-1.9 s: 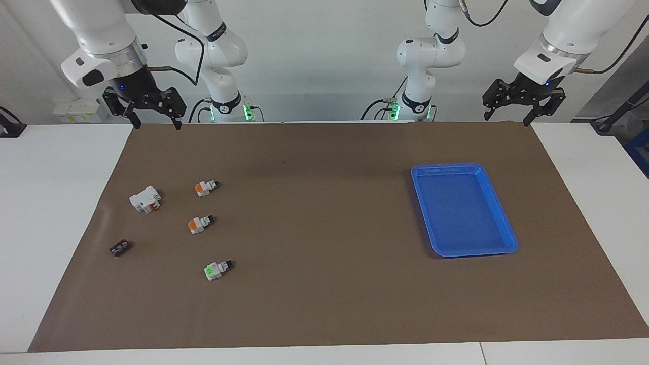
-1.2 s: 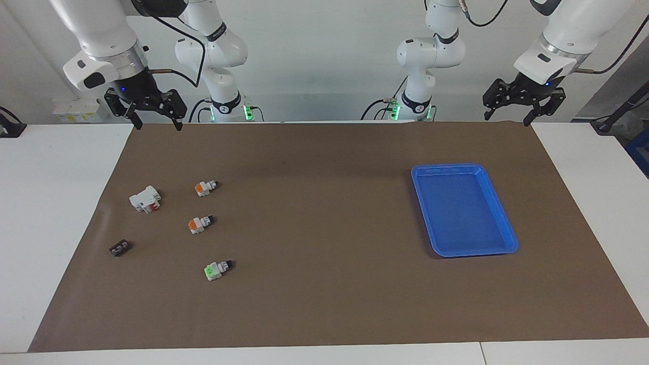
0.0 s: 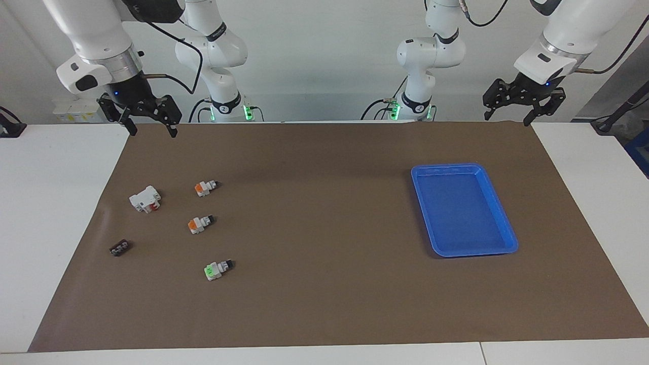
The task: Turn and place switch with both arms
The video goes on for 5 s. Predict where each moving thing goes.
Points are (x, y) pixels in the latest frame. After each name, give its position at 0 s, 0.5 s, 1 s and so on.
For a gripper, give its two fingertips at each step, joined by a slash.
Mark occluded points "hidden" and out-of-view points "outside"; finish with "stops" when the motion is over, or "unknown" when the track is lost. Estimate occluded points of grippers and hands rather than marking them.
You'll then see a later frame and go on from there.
white and orange switch with black knob: (206, 188) (206, 188) (206, 188) (206, 188) (206, 188) (206, 188) (206, 188) (207, 187) (216, 183) (251, 174) (283, 164)
robot's right gripper: (136, 134)/(173, 135) (139, 132)/(174, 137) (144, 132)/(175, 141) (151, 134)/(178, 147) (168, 153)/(188, 170) (189, 165)/(202, 185) (191, 173)/(200, 193) (197, 177)/(206, 195) (208, 183)/(211, 192) (233, 176)/(235, 185) (291, 161)/(290, 172)

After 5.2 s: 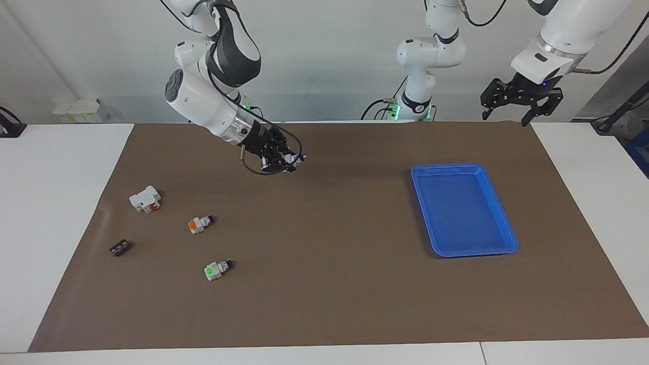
white and orange switch with black knob: (294, 160) (339, 128) (357, 122) (369, 122) stops
robot's left gripper: (479, 114)/(516, 120) (446, 105)/(477, 118) (415, 97)/(430, 109) (395, 93)/(407, 106) (379, 91)/(391, 107) (380, 105)/(393, 120) (383, 110)/(390, 117) (382, 114)/(389, 121) (384, 116)/(387, 118) stops
robot's right gripper: (304, 153)/(303, 164) (339, 126)/(339, 138) (368, 120)/(368, 131) (373, 120)/(372, 131) stops

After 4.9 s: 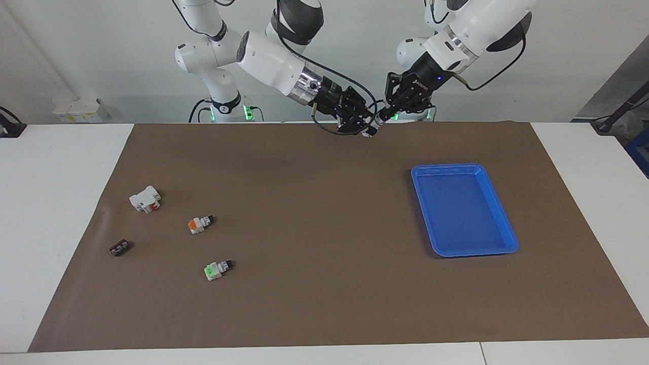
white and orange switch with black knob: (373, 124) (370, 122) (368, 122) (366, 123) (366, 124) (367, 125) (374, 131) (389, 141) (406, 154) (429, 176) (434, 183)
robot's left gripper: (383, 114)/(386, 116) (379, 113)/(381, 113) (379, 114)/(380, 112) (378, 114)/(378, 112) (378, 115)/(378, 113) (379, 115)/(379, 113) (388, 122)/(387, 119) (405, 135)/(404, 133) (438, 155)/(437, 153) (445, 172)/(444, 170) (450, 181)/(446, 173)
robot's right gripper: (377, 121)/(376, 132) (374, 119)/(373, 130) (373, 119)/(372, 129) (372, 119)/(371, 130) (371, 120)/(370, 131) (372, 120)/(371, 131) (371, 107)/(371, 131) (350, 109)/(350, 130) (311, 129)/(318, 143) (256, 149)/(277, 156) (177, 143)/(209, 146)

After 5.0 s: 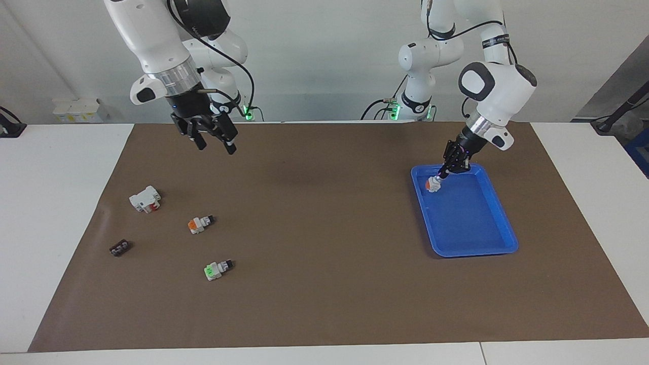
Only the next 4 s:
white and orange switch with black knob: (434, 182) (431, 200) stops
robot's left gripper: (449, 180)/(446, 173) (470, 185)/(457, 168) (471, 182)/(468, 169) (464, 174)/(478, 171) (473, 169)/(505, 171) (495, 148)/(536, 148) (485, 117)/(521, 118) (487, 107)/(522, 107) (494, 107)/(528, 107)
robot's right gripper: (179, 144)/(211, 147) (151, 131)/(188, 134) stops

